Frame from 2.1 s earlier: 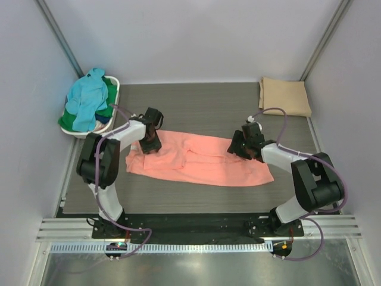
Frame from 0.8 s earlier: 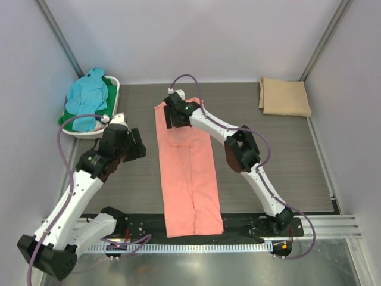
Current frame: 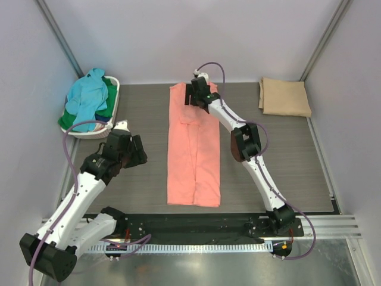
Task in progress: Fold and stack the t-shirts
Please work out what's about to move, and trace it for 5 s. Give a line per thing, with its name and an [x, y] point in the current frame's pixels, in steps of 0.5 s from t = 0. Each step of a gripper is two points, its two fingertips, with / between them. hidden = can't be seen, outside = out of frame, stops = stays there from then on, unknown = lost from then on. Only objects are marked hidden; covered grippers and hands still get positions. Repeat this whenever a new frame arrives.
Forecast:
salmon pink t-shirt: [194, 145] [194, 144] [194, 144] [194, 144] [194, 144] [194, 144] [196, 147] [195, 137] [195, 125] [195, 123] [194, 122]
robot's left gripper: [133, 159]/[146, 156] [136, 161]/[148, 158] [151, 188]/[161, 184] [159, 198]/[167, 194] [164, 200]/[171, 197] [173, 199]/[173, 199] [177, 205]/[177, 205] [181, 177]/[181, 177] [171, 140]/[171, 140] [172, 127]/[172, 127] [170, 120]/[174, 119]
robot's right gripper: [186, 102]/[199, 102] [183, 100]/[198, 99] [214, 164]/[229, 166] [214, 199]/[224, 200] [214, 199]/[218, 200] [217, 200]/[217, 200] [224, 201]/[224, 201] [223, 175]/[223, 175] [222, 131]/[222, 131] [219, 119]/[219, 119] [212, 113]/[219, 114]

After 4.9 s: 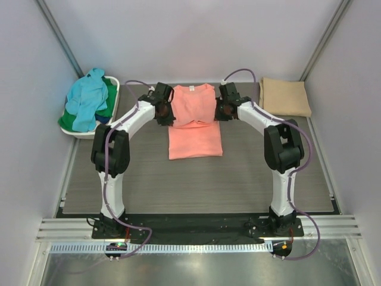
salmon pink t-shirt: [194, 122] [194, 122] [194, 122] [194, 122] [194, 122] [194, 124] [197, 136] [201, 149] [202, 149] [204, 145] [203, 143]
robot's left gripper: [171, 125]/[171, 124] [161, 105]/[169, 101] [158, 154]/[167, 150] [163, 162]/[171, 158] [168, 157]/[173, 154] [172, 156]/[172, 156] [173, 166]/[173, 166] [170, 176]/[170, 176] [172, 150]/[172, 150] [174, 132]/[174, 132] [172, 129]/[172, 129]
robot's right gripper: [216, 119]/[217, 119] [218, 101]/[228, 103] [218, 152]/[228, 155] [215, 151]/[222, 153] [216, 151]/[220, 153] [217, 153]/[218, 153] [224, 160]/[224, 160] [234, 172]/[234, 172] [234, 148]/[234, 148] [231, 130]/[231, 130] [225, 122]/[225, 122]

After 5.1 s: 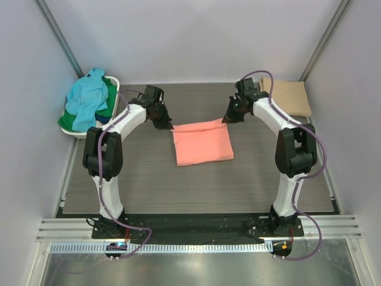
salmon pink t-shirt: [202, 142] [203, 139] [203, 138] [202, 138] [200, 138] [200, 138] [199, 138] [205, 136] [248, 114] [272, 93] [276, 87]
robot's left gripper: [172, 128]/[172, 128] [167, 117]/[173, 114] [176, 133]/[183, 130] [180, 158]/[184, 156] [168, 139]/[177, 138] [137, 158]/[150, 157] [124, 160]/[139, 158] [121, 159]/[137, 157] [123, 160]/[139, 158] stops
robot's right gripper: [224, 122]/[225, 122] [221, 108]/[236, 114] [209, 132]/[224, 136] [212, 156]/[225, 160] [218, 154]/[234, 158] [220, 129]/[236, 134] [212, 123]/[222, 127] [217, 131]/[217, 131] [258, 97]/[259, 98] [278, 73]/[279, 73] [282, 69]/[284, 69]

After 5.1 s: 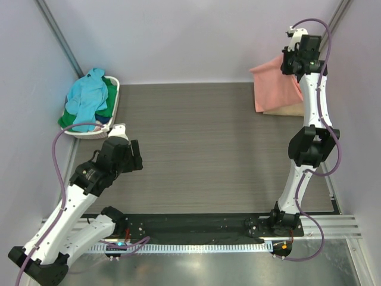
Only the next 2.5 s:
salmon pink t-shirt: [276, 86] [282, 93] [285, 98] stops
robot's left gripper: [126, 160]/[141, 159] [127, 161]/[142, 159] [127, 160]/[142, 159] [126, 160]/[141, 158] [123, 159]/[139, 157] [109, 160]/[132, 154]
robot's right gripper: [283, 68]/[284, 67] [290, 76]/[292, 76] [294, 86]/[312, 90] [298, 64]/[316, 76] [199, 153]/[215, 152] [206, 177]/[219, 176]

